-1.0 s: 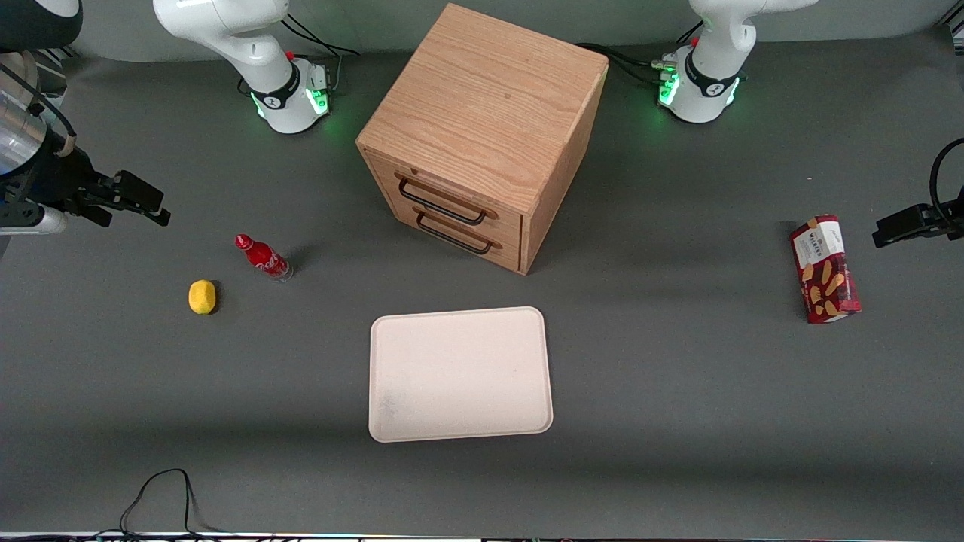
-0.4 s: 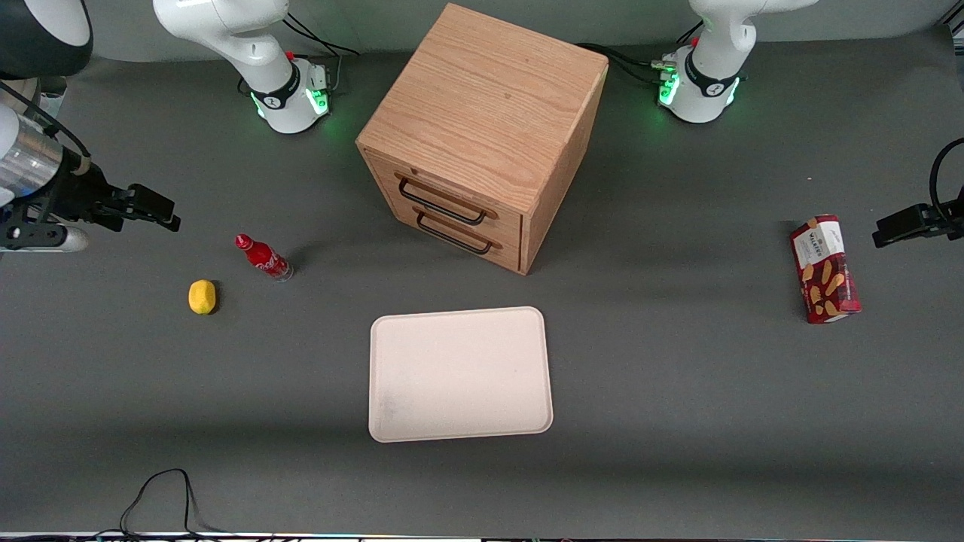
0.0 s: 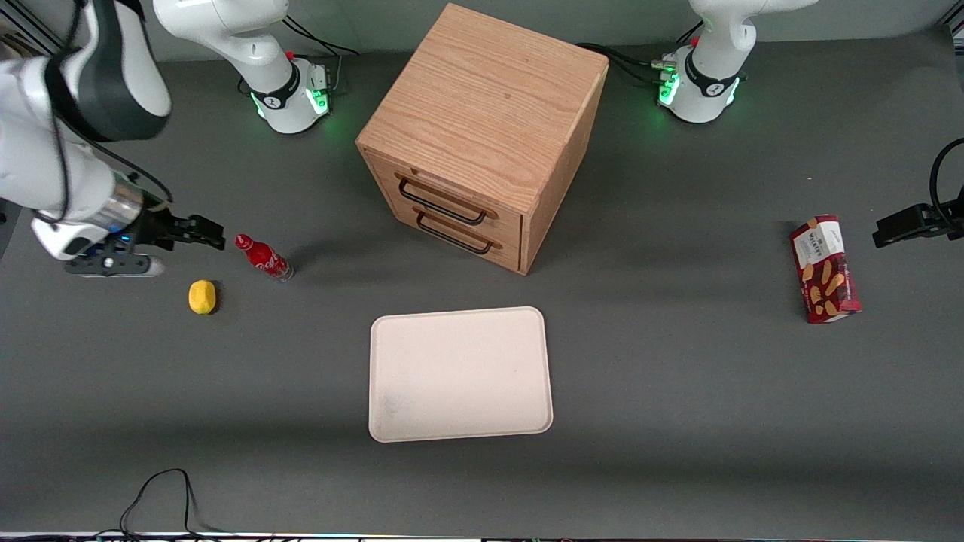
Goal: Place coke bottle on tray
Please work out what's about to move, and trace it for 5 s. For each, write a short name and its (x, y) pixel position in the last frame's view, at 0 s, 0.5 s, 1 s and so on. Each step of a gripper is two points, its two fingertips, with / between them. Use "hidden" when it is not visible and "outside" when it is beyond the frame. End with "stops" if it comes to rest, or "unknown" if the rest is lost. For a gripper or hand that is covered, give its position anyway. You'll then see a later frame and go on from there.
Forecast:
red coke bottle: (265, 257) (265, 257) (265, 257) (265, 257) (257, 262) (226, 278) (227, 324) (352, 384) (371, 396) (385, 407) (389, 410)
gripper: (177, 246)/(224, 246) (220, 246)/(261, 244) (228, 250)/(268, 246) (241, 253)/(265, 250) (245, 253)/(261, 251) (196, 269)/(215, 267) (193, 318)/(215, 314) (331, 385)/(350, 379) (368, 404)/(385, 397) (358, 411)/(391, 401) (332, 381)/(379, 372)

